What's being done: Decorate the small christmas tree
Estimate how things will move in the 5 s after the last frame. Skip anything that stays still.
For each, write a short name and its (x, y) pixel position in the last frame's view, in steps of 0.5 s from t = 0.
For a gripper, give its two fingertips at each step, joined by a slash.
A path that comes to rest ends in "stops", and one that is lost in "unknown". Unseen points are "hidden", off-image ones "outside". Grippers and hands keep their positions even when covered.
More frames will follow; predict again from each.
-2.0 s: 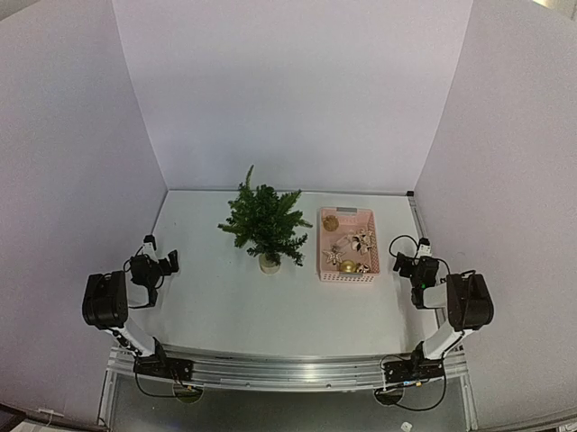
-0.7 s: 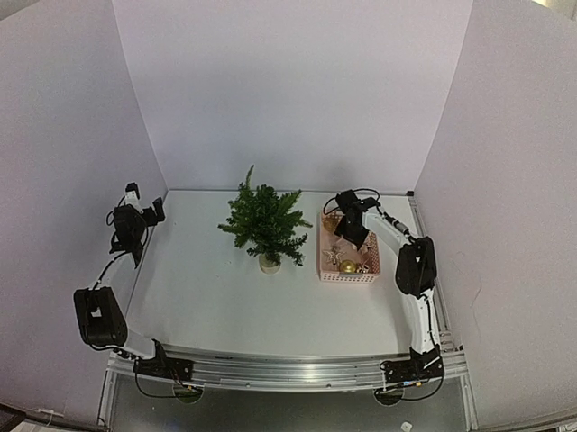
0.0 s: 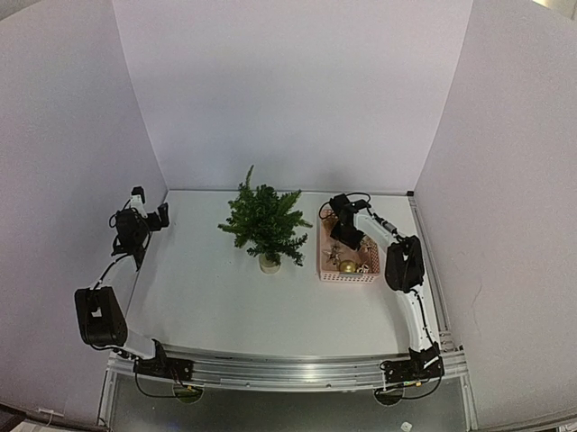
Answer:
string lights with clear battery box: (342, 242) (342, 242) (343, 238) (345, 234) (350, 219) (355, 189) (368, 155) (372, 144) (354, 168) (319, 194) (300, 212)
left gripper: (142, 203)/(167, 203) (144, 206)/(169, 206) (147, 207)/(170, 207) (149, 207)/(172, 208) (152, 207)/(176, 210) (153, 201)/(177, 204) (160, 169)/(181, 180) (201, 154)/(215, 182) (262, 188)/(268, 220) (291, 207)/(295, 233) (290, 210)/(291, 236)
right gripper: (332, 236)/(352, 249) (335, 239)/(347, 247) (338, 234)/(347, 241) (341, 229)/(347, 234) (346, 212)/(352, 216) (350, 181)/(356, 182) (360, 147)/(365, 144) (366, 138)/(369, 135) (350, 164)/(352, 160) (313, 192)/(315, 187) (294, 211)/(295, 206)

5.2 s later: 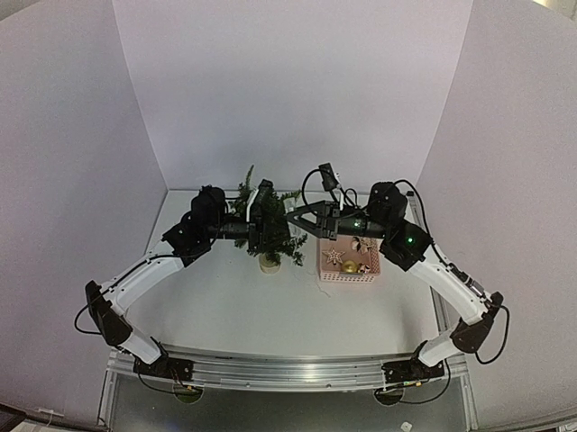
string lights with clear battery box: (293, 220) (288, 220) (288, 220) (289, 221) (283, 225) (278, 225) (285, 226) (308, 230) (302, 242) (297, 250) (298, 238)
left gripper: (289, 212)/(290, 237) (292, 217)/(295, 235) (286, 214)/(288, 235) (276, 214)/(276, 242) (275, 232)/(273, 263) (279, 243)/(277, 259) (277, 229)/(277, 231) (267, 175)/(267, 177) (238, 130)/(240, 133) (216, 130)/(219, 132) (195, 136)/(198, 139)
right gripper: (287, 219)/(287, 214) (281, 219)/(282, 215) (281, 219)/(282, 215) (282, 220)/(282, 216) (277, 224)/(277, 219) (272, 224)/(272, 220) (279, 226)/(279, 222) (304, 233)/(304, 228) (299, 250)/(299, 245) (295, 259)/(296, 255) (297, 245)/(298, 241)

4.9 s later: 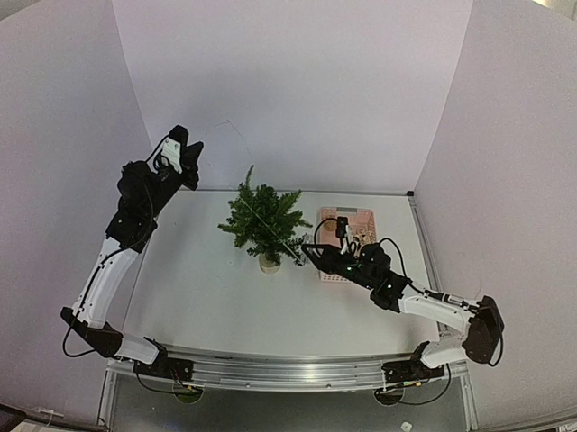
string lights with clear battery box: (301, 241) (289, 229) (278, 252) (233, 261) (204, 260) (232, 263) (216, 264) (251, 281) (201, 261) (239, 274) (247, 283)
left gripper: (201, 141)/(204, 143) (180, 123)/(183, 126) (189, 139)/(192, 141) (200, 148)/(202, 151) (209, 152)/(211, 156) (210, 155)/(211, 159) (205, 157)/(207, 161) (199, 161)/(201, 165) (197, 157)/(199, 160) (197, 154)/(199, 158) (194, 150)/(196, 154)
right gripper: (301, 248)/(302, 245) (287, 234)/(288, 230) (284, 244)/(289, 233) (280, 237)/(288, 225) (271, 224)/(277, 214) (256, 226)/(258, 214) (233, 231)/(235, 226) (210, 240)/(211, 236) (208, 247)/(209, 244) (205, 241)/(207, 237) (210, 247)/(212, 244)

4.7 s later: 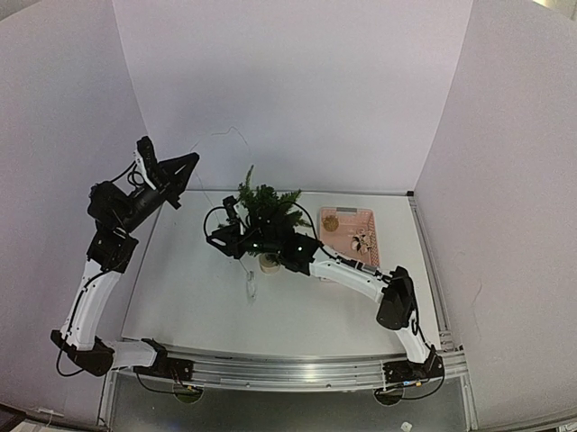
string lights with clear battery box: (250, 280) (245, 285) (255, 290) (283, 282) (275, 277) (277, 284) (275, 285) (265, 281) (273, 286) (269, 284) (268, 284)
left gripper: (197, 153)/(199, 157) (191, 148)/(193, 151) (190, 149)/(193, 152) (205, 171)/(207, 173) (206, 177)/(208, 180) (208, 179)/(210, 182) (211, 181)/(214, 183) (215, 178)/(218, 181) (220, 177)/(223, 180) stops
right gripper: (206, 240)/(207, 238) (214, 253)/(215, 250) (230, 262)/(232, 258) (270, 254)/(273, 251) (277, 249)/(280, 246) (269, 248)/(274, 244) (275, 217)/(283, 212) (286, 154)/(291, 151) (264, 168)/(269, 164) (261, 165)/(265, 162) (268, 157)/(272, 154)

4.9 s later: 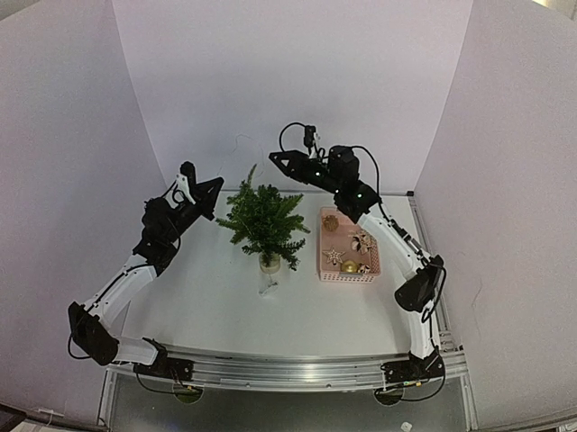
left gripper: (222, 177)/(224, 180) (222, 177)/(224, 180) (222, 177)/(224, 180) (222, 177)/(223, 180) (219, 179)/(221, 182) (213, 182)/(215, 184) (212, 184)/(214, 187) (221, 190)/(223, 192) (228, 194)/(230, 195) (229, 193)/(235, 196) (222, 189)/(234, 193)
right gripper: (269, 157)/(273, 153) (264, 160)/(268, 157) (260, 164)/(262, 161) (261, 163)/(262, 160) (278, 144)/(280, 141) (286, 138)/(288, 136) (292, 144)/(295, 141) (306, 151)/(308, 148) (316, 176)/(319, 173) (320, 199)/(321, 197) (319, 212)/(320, 209)

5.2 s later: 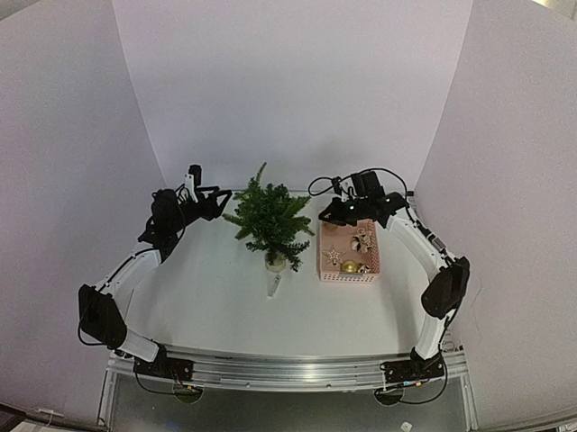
left gripper: (218, 187)/(232, 192) (252, 221)/(263, 228) (285, 254)/(295, 264) (296, 261)/(303, 269) (301, 260)/(305, 265) (306, 259)/(308, 262) (285, 242)/(286, 244) (263, 221)/(264, 224) (256, 214)/(257, 218) (261, 227)/(262, 230) (267, 232)/(267, 236)

